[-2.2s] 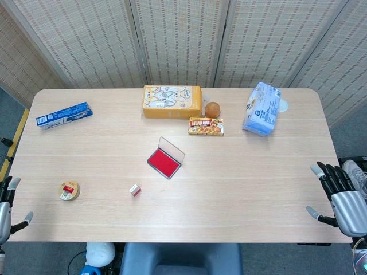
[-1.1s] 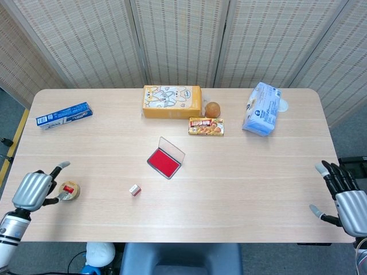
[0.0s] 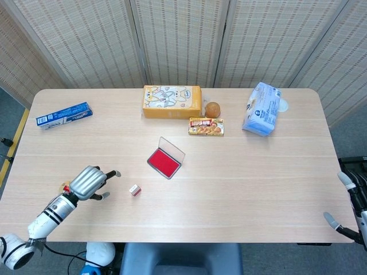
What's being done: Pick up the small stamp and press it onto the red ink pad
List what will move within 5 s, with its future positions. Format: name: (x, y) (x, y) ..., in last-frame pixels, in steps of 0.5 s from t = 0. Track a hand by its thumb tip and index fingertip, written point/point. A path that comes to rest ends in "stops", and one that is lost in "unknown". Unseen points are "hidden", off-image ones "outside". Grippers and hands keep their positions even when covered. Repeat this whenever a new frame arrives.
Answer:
small white and red stamp: (135, 190) (135, 190) (135, 190) (135, 190) (135, 190) (135, 190) (135, 191) (134, 191) (134, 182) (134, 170) (140, 165)
left robot hand: (109, 194)/(120, 175) (119, 194)/(130, 179) (123, 194)/(134, 179) (127, 194)/(138, 181) (129, 195)/(138, 183) (130, 195)/(138, 186) (131, 195)/(138, 187) (130, 195)/(136, 187) (130, 186)/(135, 176) (131, 174)/(135, 163) (137, 170)/(141, 159)
right robot hand: (325, 213)/(338, 174) (324, 214)/(337, 175) (323, 216)/(337, 177) (325, 217)/(338, 178) (327, 217)/(341, 177) (327, 217)/(342, 177) (327, 217)/(342, 177) (327, 216)/(341, 177) (327, 216)/(342, 177) (326, 217)/(342, 177) (345, 226)/(362, 194)

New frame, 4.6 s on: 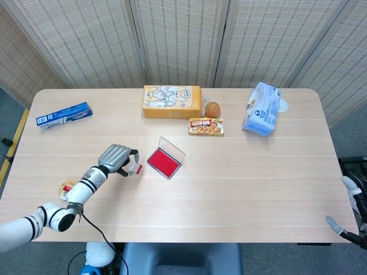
small white and red stamp: (136, 168) (141, 164) (148, 162) (156, 161) (162, 162) (165, 162) (166, 163) (167, 164) (165, 165) (158, 172) (147, 180)
left robot hand: (132, 172)/(136, 162) (138, 169)/(142, 159) (146, 167)/(150, 156) (153, 165)/(158, 155) (160, 167)/(165, 157) (163, 167)/(168, 157) (164, 168)/(169, 157) (164, 169)/(170, 159) (162, 170)/(168, 160) (155, 177)/(160, 166) (144, 186)/(150, 175)
right robot hand: (326, 217)/(343, 177) (349, 228)/(366, 198) outside outside outside outside outside outside outside outside outside

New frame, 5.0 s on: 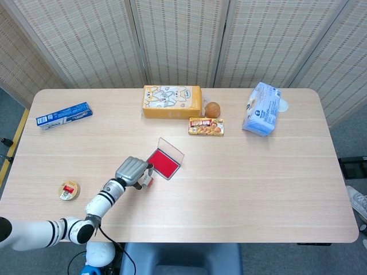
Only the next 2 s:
left robot hand: (144, 186)/(150, 175) (144, 186)/(150, 175) (144, 186)/(150, 175) (142, 188)/(154, 165) (139, 188)/(149, 156)

